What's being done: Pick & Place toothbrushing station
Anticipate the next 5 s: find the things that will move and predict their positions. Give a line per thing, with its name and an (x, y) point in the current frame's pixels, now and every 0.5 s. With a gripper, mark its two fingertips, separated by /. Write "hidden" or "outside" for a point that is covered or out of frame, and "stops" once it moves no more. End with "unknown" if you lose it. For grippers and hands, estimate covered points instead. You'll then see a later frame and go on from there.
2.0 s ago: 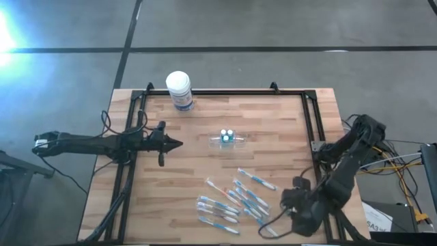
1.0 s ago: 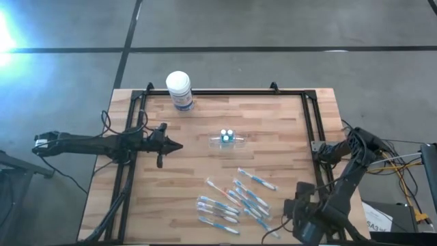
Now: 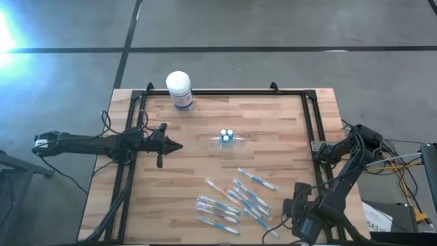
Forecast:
small blue mouthwash bottle: hidden hidden hidden hidden hidden hidden (243, 146) (231, 139) stops
robot's right gripper: (291, 215)/(292, 204) (290, 216)/(291, 205) (291, 214)/(291, 204) (292, 213)/(291, 206) (291, 210)/(291, 206) (272, 176)/(272, 172) (246, 141)/(245, 137) (235, 138)/(234, 134) (233, 136)/(232, 133) (232, 137)/(231, 134) (233, 139)/(231, 136)

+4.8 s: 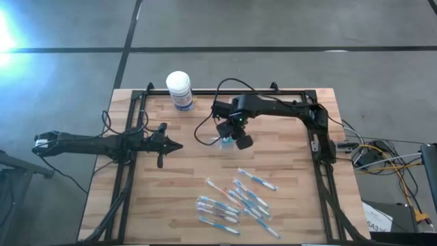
robot's left gripper: (182, 146)/(182, 146) (182, 146)/(182, 146) (182, 146)/(182, 146) (182, 146)/(182, 146) (182, 146)/(182, 146) (182, 146)/(182, 146) (182, 143)/(182, 143) (182, 139)/(182, 140) stops
robot's right gripper: (233, 138)/(231, 135) (232, 140)/(231, 137) (233, 140)/(231, 137) (233, 141)/(230, 136) (240, 139)/(237, 133) (237, 132)/(234, 126) (263, 134)/(263, 133) (271, 134)/(271, 134) (276, 138)/(276, 138) (275, 141)/(275, 141) (273, 144)/(273, 144)

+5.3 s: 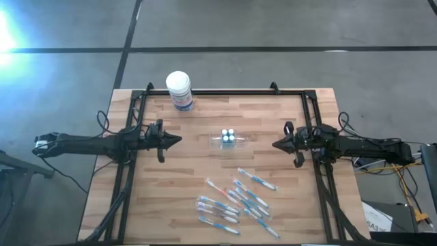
wrapped blue and white toothbrush: (257, 180) (257, 180) (257, 180) (257, 180) (258, 178) (253, 172) (245, 165) (237, 157) (232, 149) (228, 141) (227, 141)
robot's left gripper: (181, 137)/(181, 137) (181, 138)/(181, 138) (181, 137)/(181, 138) (181, 138)/(181, 138) (181, 139)/(181, 139) (181, 139)/(181, 139) (181, 138)/(181, 138) (183, 135)/(183, 135) (193, 129)/(193, 137) (206, 126)/(207, 136) (216, 123)/(217, 133)
robot's right gripper: (272, 145)/(272, 145) (273, 148)/(273, 148) (265, 168)/(265, 166) (256, 181)/(259, 173) (257, 183)/(260, 174) (259, 179)/(259, 177) (250, 169)/(250, 169) (231, 158)/(231, 158) (225, 148)/(225, 148) (222, 139)/(222, 139) (221, 137)/(221, 137)

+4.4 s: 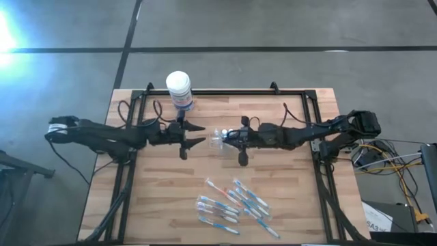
wrapped blue and white toothbrush: (228, 141) (227, 141) (227, 140) (226, 139) (218, 137) (207, 135) (206, 135) (208, 135) (211, 134) (211, 130) (210, 129)
robot's left gripper: (205, 127)/(205, 136) (214, 124)/(215, 134) (220, 123)/(221, 133) (220, 131)/(220, 132) (214, 128)/(214, 128) (198, 125)/(198, 125) (206, 125)/(206, 125) (212, 125)/(212, 125) (214, 127)/(214, 128) (212, 120)/(212, 123) (207, 116)/(208, 125)
robot's right gripper: (223, 140)/(223, 140) (221, 138)/(221, 137) (221, 137)/(221, 137) (221, 137)/(221, 137) (223, 140)/(223, 134) (239, 145)/(239, 141) (255, 148)/(255, 147) stops

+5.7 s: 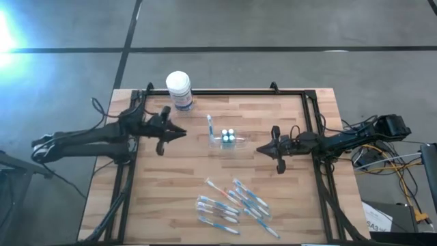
robot's left gripper: (185, 130)/(184, 132) (182, 141)/(182, 141) stops
robot's right gripper: (256, 150)/(256, 150) (256, 150)/(256, 150) (256, 150)/(256, 150) (256, 151)/(256, 150) (255, 160)/(255, 160) (259, 173)/(259, 173) (254, 185)/(254, 183) (247, 196)/(249, 186) (249, 196)/(251, 186) (251, 194)/(253, 187) (253, 187)/(253, 187)

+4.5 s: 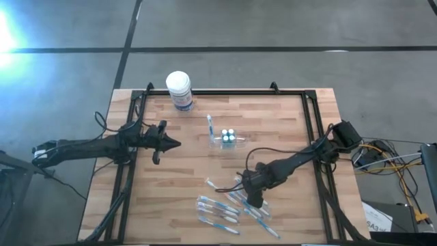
wrapped blue and white toothbrush: (251, 191) (251, 184) (245, 175) (230, 160) (221, 147) (218, 143) (216, 142) (216, 143) (214, 143) (208, 140) (204, 137)
robot's left gripper: (180, 143)/(180, 143) (180, 143)/(180, 143) (179, 141)/(179, 141) (181, 142)/(181, 143) (190, 131)/(189, 140) (204, 129)/(203, 139) (213, 133)/(211, 144) (214, 135)/(213, 140) (213, 138)/(213, 140) (205, 133)/(204, 134) (200, 130)/(200, 132)
robot's right gripper: (251, 194)/(253, 187) (254, 187)/(254, 186) (245, 175)/(245, 174) (225, 160)/(225, 160) (216, 144)/(216, 144) (213, 141)/(213, 141) (213, 140)/(213, 139) (212, 139)/(212, 139) (214, 141)/(214, 137) (230, 142)/(230, 134) (257, 143)/(257, 143)

